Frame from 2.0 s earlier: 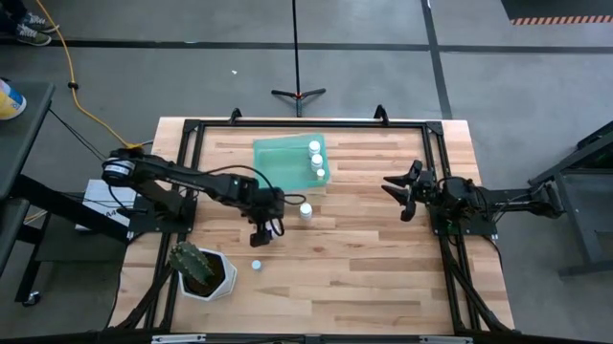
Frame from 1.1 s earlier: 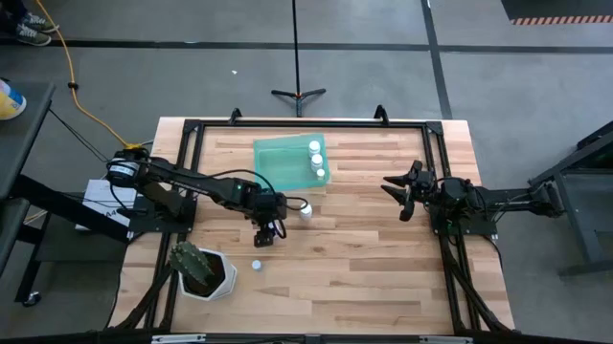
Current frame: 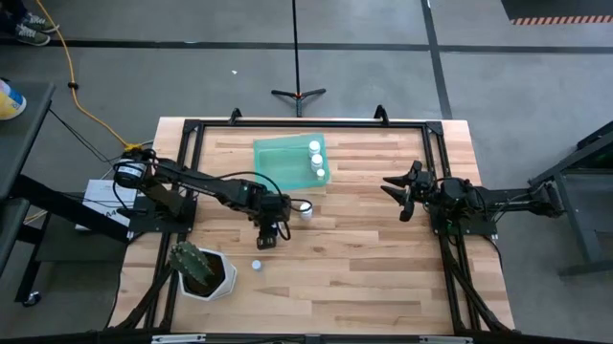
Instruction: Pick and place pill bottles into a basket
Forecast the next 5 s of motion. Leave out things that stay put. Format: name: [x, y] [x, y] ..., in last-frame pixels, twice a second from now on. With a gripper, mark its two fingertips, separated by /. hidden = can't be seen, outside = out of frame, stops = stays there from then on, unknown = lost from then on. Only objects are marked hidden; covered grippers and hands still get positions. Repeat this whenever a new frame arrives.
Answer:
white pill bottle: [274, 228] [284, 202] [292, 173] [293, 149] [299, 149] [300, 148] [300, 148] [300, 148] [300, 148] hidden [300, 148]
robot's left gripper: [277, 222]/[278, 236] [286, 198]/[287, 213] [294, 167]/[296, 181] [290, 143]/[295, 155] [295, 146]/[300, 158] [295, 144]/[299, 155] [295, 144]/[300, 156] [293, 141]/[300, 157] [291, 138]/[298, 155] [311, 157]/[313, 178] [319, 179]/[317, 202]

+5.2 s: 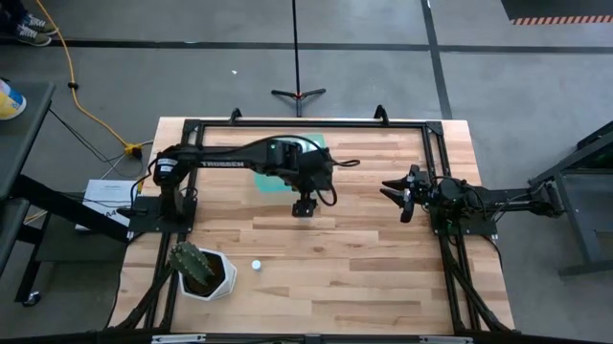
robot's left gripper: [319, 182]/[317, 205] [322, 182]/[320, 205] [323, 182]/[321, 205] [323, 185]/[322, 207] [324, 189]/[322, 212] [328, 191]/[326, 214] [330, 203]/[326, 227] [321, 208]/[317, 232] [312, 198]/[310, 220] stops

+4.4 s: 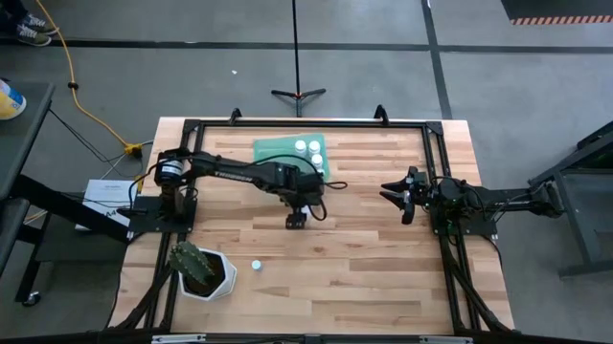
white pill bottle: [306, 211] [306, 211] [306, 211] [306, 211] [306, 212] [308, 208] [309, 190] [309, 163] [306, 154] [304, 158] [305, 159]
robot's left gripper: [306, 199]/[305, 219] [308, 200]/[307, 220] [308, 200]/[307, 219] [308, 203]/[307, 217] [308, 204]/[307, 216] [307, 203]/[306, 215] [311, 185]/[311, 198] [302, 155]/[304, 166] [301, 151]/[303, 162] [298, 157]/[300, 168] [300, 156]/[302, 166]

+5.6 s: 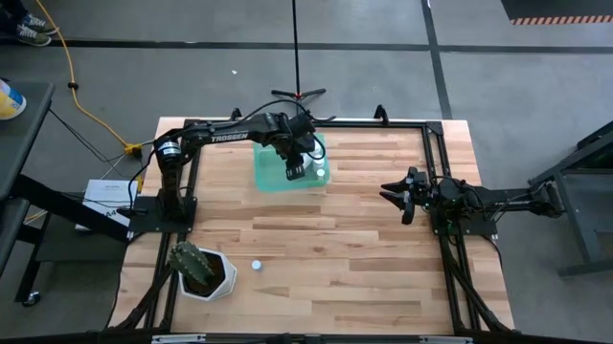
robot's left gripper: [300, 158]/[301, 165] [296, 161]/[297, 166] [296, 165]/[298, 175] [302, 185]/[299, 202] [285, 211]/[277, 231] [276, 232]/[269, 252] [270, 253]/[260, 273] [263, 254]/[255, 274] stops

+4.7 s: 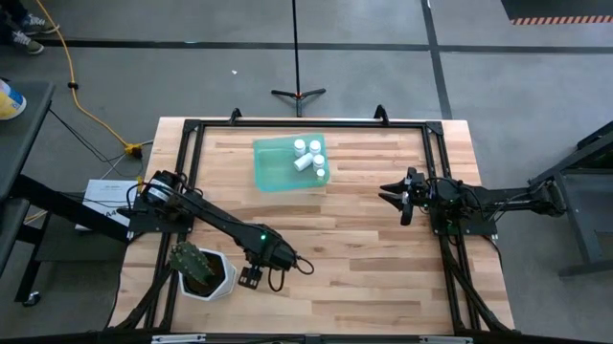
robot's left gripper: [261, 256]/[254, 275] [265, 256]/[257, 276] [263, 257]/[255, 276] [262, 259]/[257, 273] [260, 261]/[257, 270] [260, 257]/[256, 266] [273, 240]/[270, 248] [291, 212]/[288, 221] [293, 177]/[292, 185] [289, 152]/[290, 160] [284, 152]/[285, 159]

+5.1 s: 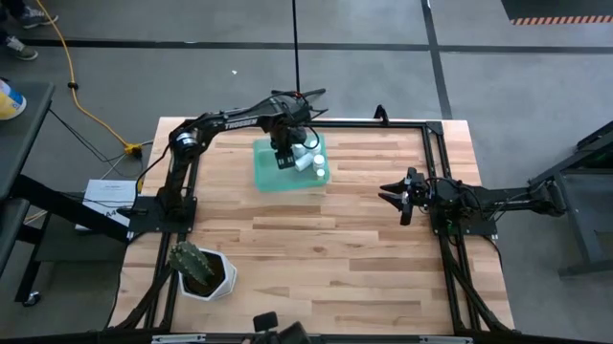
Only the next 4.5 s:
robot's left gripper: [284, 152]/[285, 159] [287, 151]/[288, 158] [283, 150]/[285, 157] [284, 151]/[285, 158] [284, 151]/[285, 158] [283, 151]/[285, 158] [283, 149]/[285, 160] [281, 144]/[283, 156] [316, 131]/[318, 139] [329, 125]/[329, 127]

